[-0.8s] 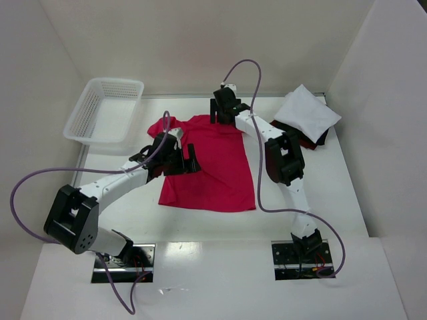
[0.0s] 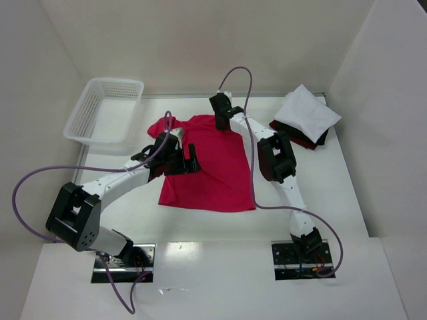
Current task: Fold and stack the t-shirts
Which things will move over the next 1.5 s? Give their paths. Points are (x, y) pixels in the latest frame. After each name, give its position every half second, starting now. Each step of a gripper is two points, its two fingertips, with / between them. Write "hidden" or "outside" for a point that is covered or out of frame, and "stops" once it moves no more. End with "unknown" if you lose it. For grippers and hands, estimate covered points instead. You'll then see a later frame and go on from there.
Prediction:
left gripper: (191, 144)/(180, 146) (212, 152)/(200, 153) (244, 169)/(232, 167) (262, 182)/(250, 179)
right gripper: (220, 129)/(227, 129) (227, 125)/(232, 125) (242, 118)/(246, 118) (251, 114)/(255, 115)

